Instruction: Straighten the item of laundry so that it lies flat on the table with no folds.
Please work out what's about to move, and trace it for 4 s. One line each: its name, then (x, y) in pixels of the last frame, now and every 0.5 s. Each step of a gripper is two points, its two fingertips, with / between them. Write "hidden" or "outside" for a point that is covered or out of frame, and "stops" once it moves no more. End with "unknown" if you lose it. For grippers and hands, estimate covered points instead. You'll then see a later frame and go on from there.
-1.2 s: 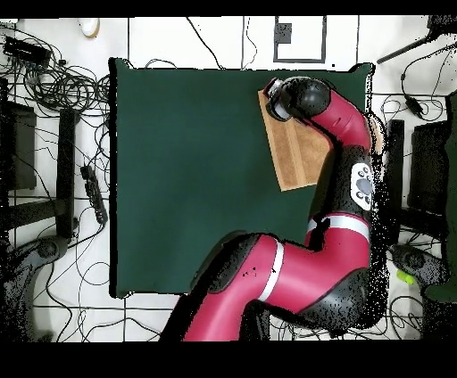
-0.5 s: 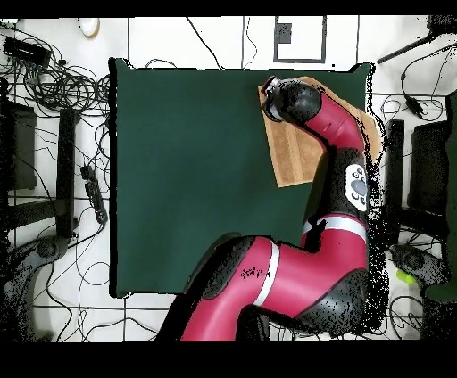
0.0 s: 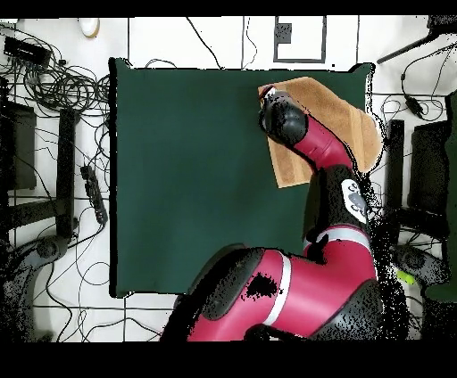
tan towel: (315, 133) (315, 133) (315, 133) (315, 133) (315, 133) (318, 132) (325, 129) (326, 122) (323, 114)
gripper: (275, 91)/(284, 100) (269, 105)/(278, 114) (264, 115)/(273, 125) (242, 114)/(251, 124) (240, 109)/(249, 119) (273, 105)/(282, 114) (289, 100)/(299, 109) (290, 88)/(300, 97) (289, 73)/(298, 83)

